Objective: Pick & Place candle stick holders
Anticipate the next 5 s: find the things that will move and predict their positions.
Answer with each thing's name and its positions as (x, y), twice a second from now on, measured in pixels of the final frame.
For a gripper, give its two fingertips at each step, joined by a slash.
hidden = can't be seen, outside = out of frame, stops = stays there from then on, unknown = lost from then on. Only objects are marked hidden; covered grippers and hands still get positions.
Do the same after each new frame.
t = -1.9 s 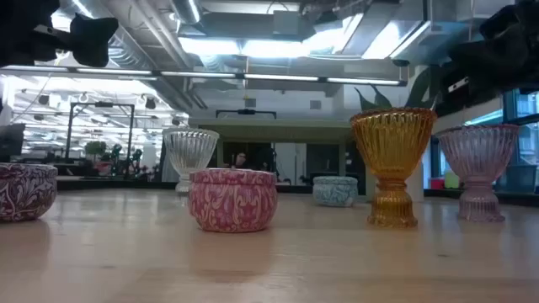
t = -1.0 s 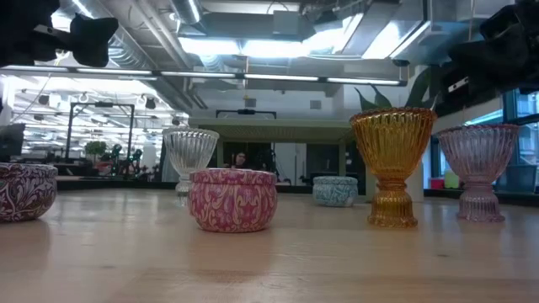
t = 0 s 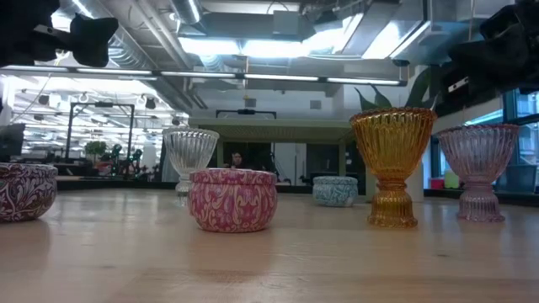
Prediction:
robot's left gripper: (115, 24)/(56, 2) (115, 24)/(56, 2) (115, 24)/(56, 2) (115, 24)/(56, 2) (123, 19)/outside (133, 12)/outside (132, 8)/outside (137, 25)/(118, 1) (130, 8)/outside outside (160, 1)/outside
robot's right gripper: (452, 50)/(450, 52) (452, 50)/(450, 52) (452, 50)/(450, 51) (448, 47)/(446, 48) outside (459, 2)/(438, 17) outside/(419, 13) (436, 23)/(416, 44) (439, 81)/(420, 97) (462, 114)/(435, 126) (458, 152)/(447, 154)

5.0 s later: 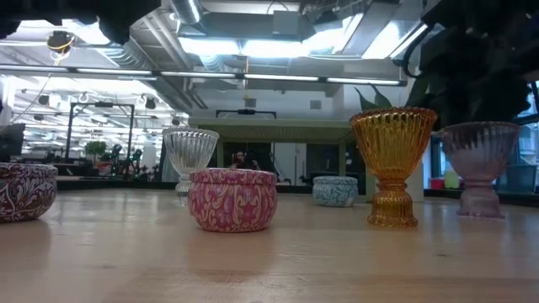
pink glass candle holder: (479, 170) (479, 150) (394, 27) (338, 66) (333, 104) (333, 107) stops
robot's right gripper: (458, 152)/(447, 154) (452, 125)/(449, 127) (381, 22)/(379, 25) (330, 55)/(329, 56) (329, 97)/(329, 97) (328, 99)/(328, 100) (328, 99)/(328, 100) (326, 104)/(326, 105) (327, 104)/(327, 107) (331, 106)/(331, 109) (336, 100)/(335, 103)

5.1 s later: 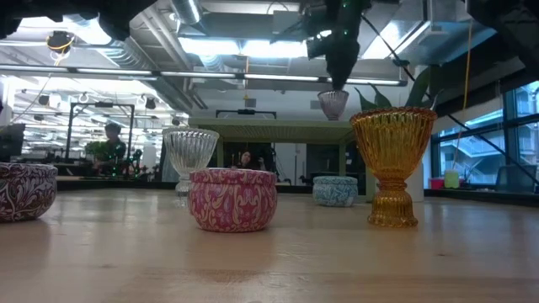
amber glass candle holder: (393, 167) (393, 167) (393, 167) (394, 166) (396, 165) (399, 166) (402, 167) (388, 146) (370, 118) (351, 91) (347, 87)
robot's right gripper: (334, 94)/(333, 97) (323, 57)/(324, 62) outside/(331, 12) (427, 67)/(408, 91) (395, 123)/(386, 137) (388, 135)/(380, 147) (383, 139)/(382, 141) (380, 79)/(379, 80) (355, 45)/(355, 46) (345, 65)/(345, 66) (346, 84)/(346, 85)

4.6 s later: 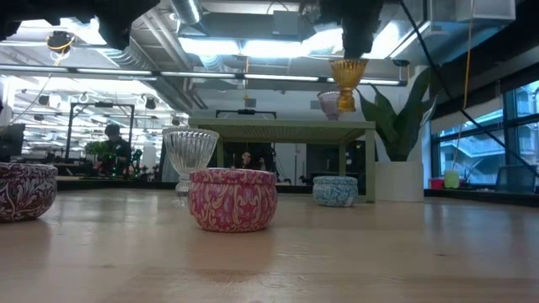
robot's left gripper: outside outside outside outside outside outside outside outside outside (171, 7)/outside (204, 32)/(200, 18)
robot's right gripper: (345, 70)/(345, 71) (345, 84)/(344, 85) (342, 83)/(342, 85) (342, 85)/(342, 89) (342, 85)/(343, 89) (342, 85)/(343, 89) (343, 85)/(343, 88) (340, 68)/(340, 72) (340, 8)/(339, 17) outside (424, 37)/(411, 51)

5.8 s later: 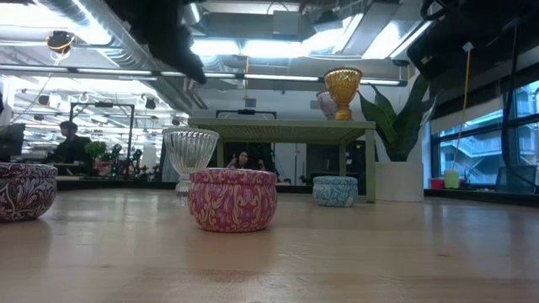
clear glass candle holder: (190, 167) (190, 167) (190, 167) (190, 167) (190, 167) (190, 167) (190, 167) (195, 165) (222, 146) (245, 117) (269, 87)
robot's left gripper: (202, 84)/(198, 77) (201, 96)/(198, 91) (199, 126)/(198, 126) (195, 133)/(194, 134) (193, 135)/(192, 134) (187, 144)/(186, 145) (189, 144)/(187, 145) (200, 137)/(200, 137) (225, 119)/(225, 119) (264, 57)/(264, 56) (268, 42)/(269, 41)

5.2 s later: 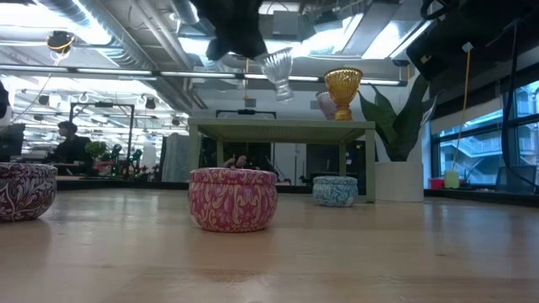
clear glass candle holder: (278, 75) (287, 94) (287, 98) (286, 99) (286, 99) (280, 98) (265, 97) stops
robot's left gripper: (268, 63)/(269, 62) (275, 87)/(276, 86) (275, 91)/(277, 90) (276, 90)/(279, 88) (275, 91)/(276, 90) (273, 85)/(274, 84) (252, 87)/(253, 86) (257, 86)/(261, 81) (262, 53)/(265, 49) (238, 31)/(238, 25) (234, 76)/(235, 73)
robot's right gripper: (431, 35)/(417, 49) (432, 36)/(417, 50) (432, 36)/(417, 50) (432, 36)/(417, 50) (432, 36)/(417, 50) (420, 31)/(407, 44) (420, 31)/(406, 43) (420, 31)/(406, 43) (421, 33)/(407, 46) (421, 33)/(408, 47) (422, 40)/(409, 53)

